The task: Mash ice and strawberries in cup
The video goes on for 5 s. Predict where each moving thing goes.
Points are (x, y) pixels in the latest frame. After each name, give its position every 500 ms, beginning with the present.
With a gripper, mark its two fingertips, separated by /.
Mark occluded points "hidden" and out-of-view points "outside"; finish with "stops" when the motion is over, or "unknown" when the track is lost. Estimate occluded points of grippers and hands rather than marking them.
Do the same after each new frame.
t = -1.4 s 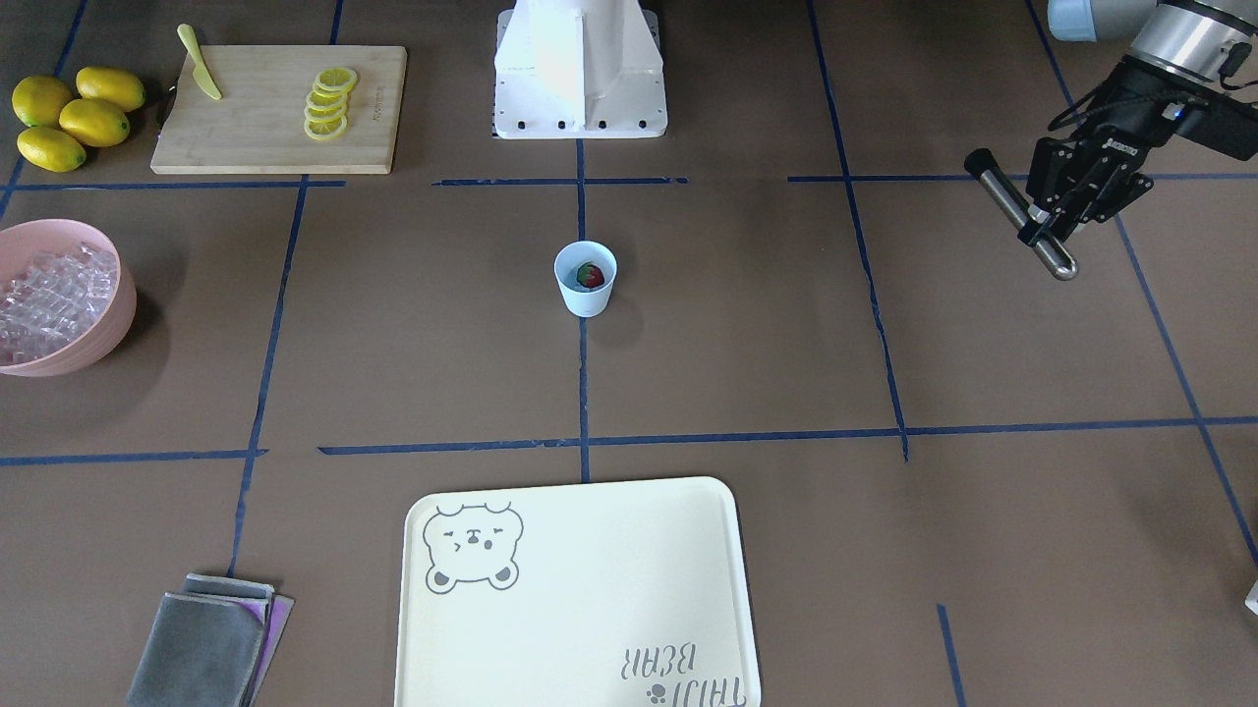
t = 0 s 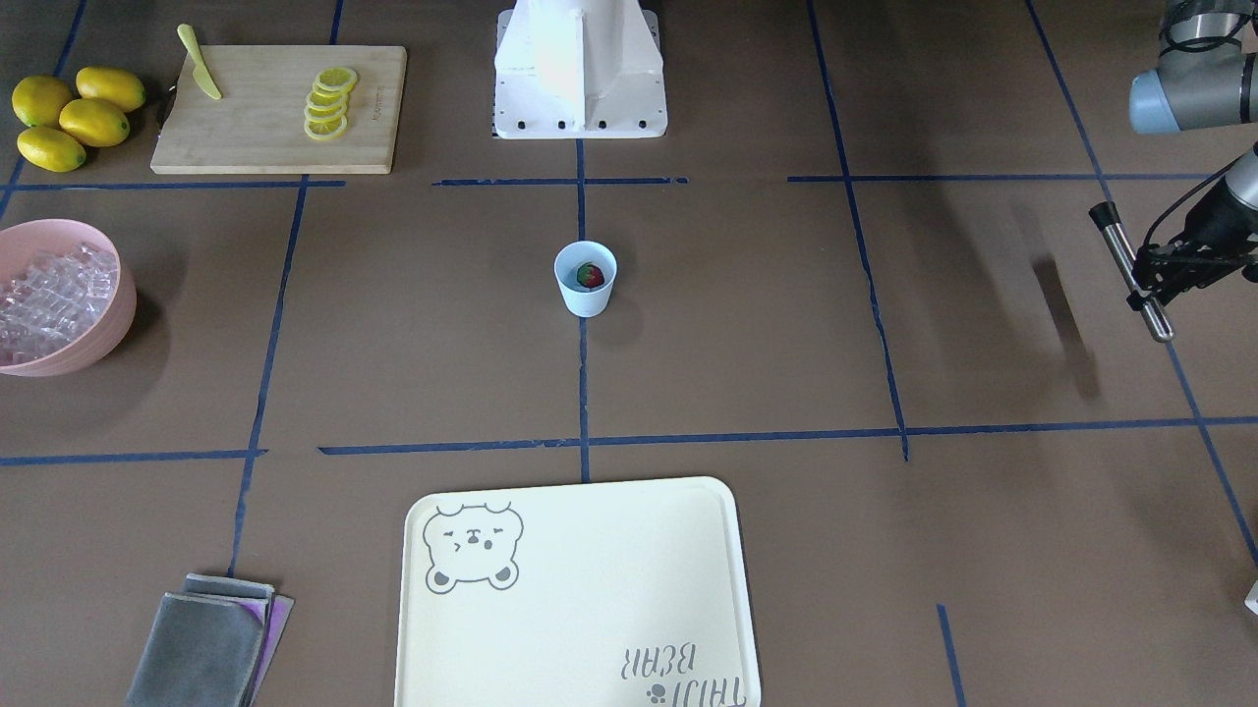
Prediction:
steel muddler with black tip: (1132, 271) (1131, 279) (1131, 285) (1132, 285) (1125, 288) stops
robot's left gripper: (1150, 306)/(1132, 306) (1147, 318)/(1128, 319) (1147, 318)/(1128, 318) (1148, 318)/(1128, 318) (1148, 318)/(1129, 318) (1163, 319)/(1128, 319) (1190, 317)/(1124, 318) (1207, 310)/(1139, 305) outside/(1213, 277) outside outside

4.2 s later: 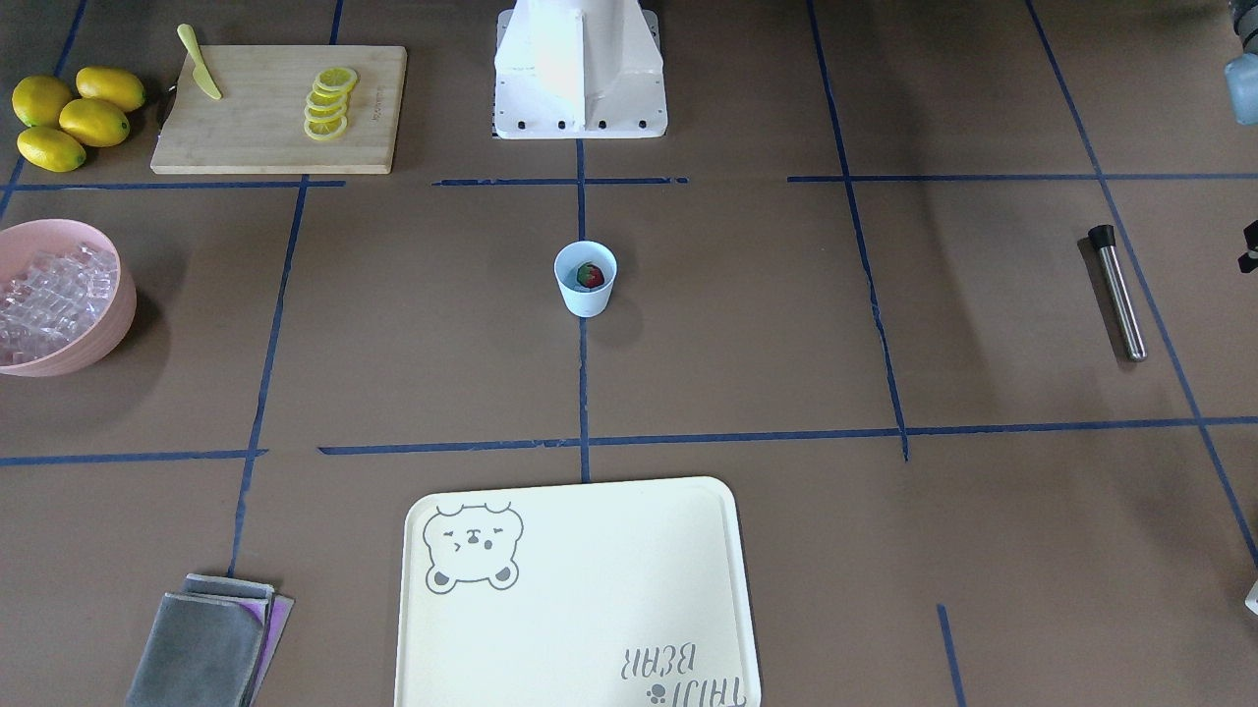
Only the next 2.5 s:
robot's left gripper: outside/(1246, 269) outside outside stops

